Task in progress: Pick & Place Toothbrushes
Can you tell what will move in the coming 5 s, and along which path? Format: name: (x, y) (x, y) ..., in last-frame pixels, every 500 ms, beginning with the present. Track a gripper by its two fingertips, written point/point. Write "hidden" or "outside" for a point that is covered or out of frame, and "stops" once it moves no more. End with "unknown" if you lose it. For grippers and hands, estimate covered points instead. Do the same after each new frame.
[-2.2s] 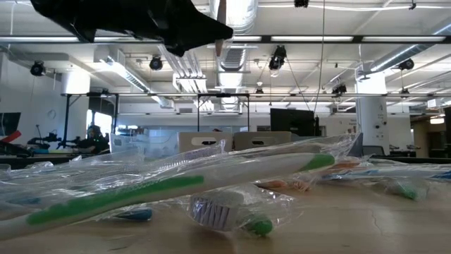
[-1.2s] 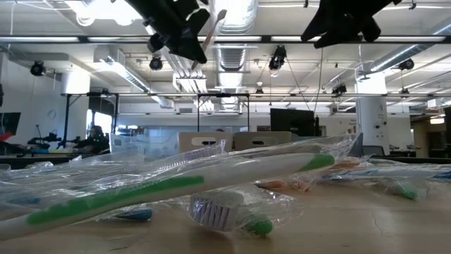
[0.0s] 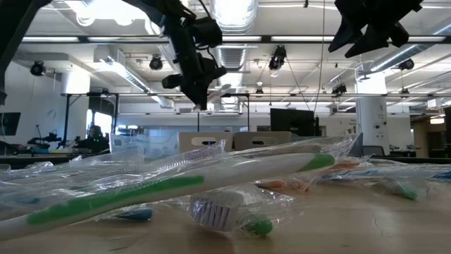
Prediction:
wrapped orange toothbrush: (210, 97) (208, 110) (206, 124) (205, 136) (204, 144) (204, 146) hidden hidden hidden hidden hidden
robot's left gripper: (201, 110)/(203, 110) (197, 124)/(199, 124) (195, 137)/(197, 137) (194, 146)/(196, 146) (191, 152)/(193, 152) (191, 154)/(194, 154) (190, 152)/(197, 152) (191, 140)/(200, 140) (188, 124)/(196, 124) (191, 96)/(198, 97) (198, 76)/(201, 77)

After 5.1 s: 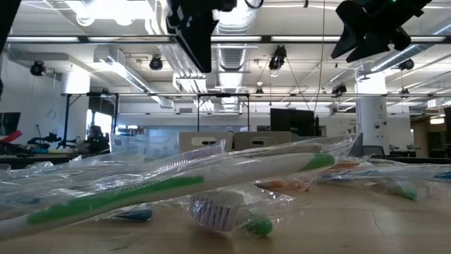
robot's left gripper: (202, 71)/(206, 72) (201, 96)/(204, 99) (158, 122)/(156, 130) (115, 128)/(108, 139) (118, 102)/(117, 103) (148, 101)/(144, 98) (162, 94)/(157, 90) (154, 119)/(143, 120) (166, 136)/(150, 143) (164, 152)/(145, 161) (167, 160)/(147, 169)

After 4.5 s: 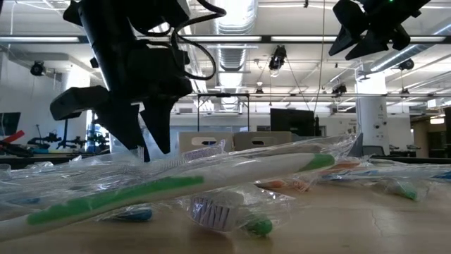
wrapped green toothbrush: (166, 176) (166, 176) (166, 176) (166, 173) (166, 156) (165, 139) hidden hidden hidden hidden (241, 4)
robot's left gripper: (164, 152)/(145, 161) (167, 160)/(147, 169) (166, 173)/(146, 182) (174, 164)/(162, 170) (169, 158)/(167, 160) (159, 133)/(159, 133) (167, 62)/(167, 62) (176, 25)/(176, 25) outside outside (229, 0)/(229, 0)
robot's right gripper: (331, 54)/(346, 59) (330, 54)/(347, 59) (330, 54)/(346, 59) (331, 55)/(345, 59) (331, 55)/(346, 59) (330, 55)/(347, 59) (330, 56)/(348, 61) (297, 47)/(311, 58) outside/(263, 14) outside/(254, 16) outside/(249, 15)

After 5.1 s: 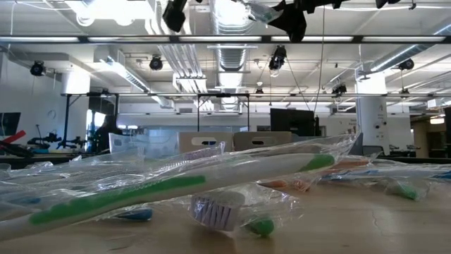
wrapped green toothbrush: (241, 4) (259, 3) (264, 33) (268, 33) (272, 31) (270, 23) (271, 17) (273, 14) (273, 13) (273, 13) (265, 14)
robot's left gripper: outside outside outside outside (188, 41)/(188, 45) (201, 48)/(203, 44) (250, 27)/(253, 22) (268, 27)/(273, 22) (274, 15)/(278, 10) (276, 12)/(277, 11) (273, 18)/(274, 17)
robot's right gripper: outside/(248, 16) outside/(248, 14) (246, 5)/(247, 6) (256, 9)/(256, 10) (256, 3)/(256, 4) outside outside outside outside outside outside

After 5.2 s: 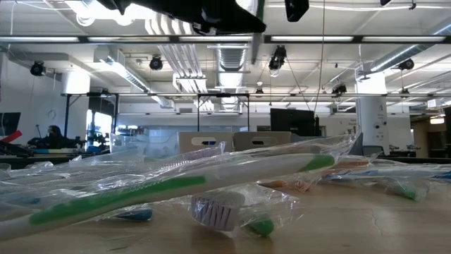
wrapped green toothbrush: (259, 16) (184, 15) (178, 18) (164, 56) (155, 86) (153, 119) (151, 129) (150, 139) (149, 147) (149, 153) (149, 157)
robot's left gripper: (257, 29)/(258, 28) (181, 22)/(182, 23) (166, 26)/(167, 27) (156, 71)/(156, 72) (146, 94)/(146, 95) (138, 125)/(138, 126) (139, 134)/(139, 135) (139, 143)/(139, 144) (136, 151)/(137, 152) (137, 151)/(138, 154) (127, 142)/(128, 148)
robot's right gripper: outside outside/(278, 15) (281, 20)/(282, 30) stops

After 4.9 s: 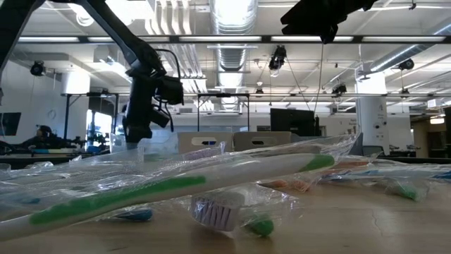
robot's left gripper: (128, 146)/(129, 152) (133, 116)/(136, 120) (150, 93)/(153, 96) (162, 72)/(163, 74) (152, 37)/(147, 35) (87, 19)/(66, 16) (46, 99)/(15, 102) (18, 150)/outside (4, 169)/outside outside outside
robot's right gripper: (282, 23)/(283, 32) (282, 23)/(283, 32) (282, 22)/(283, 33) (282, 24)/(283, 34) (282, 27)/(283, 34) stops

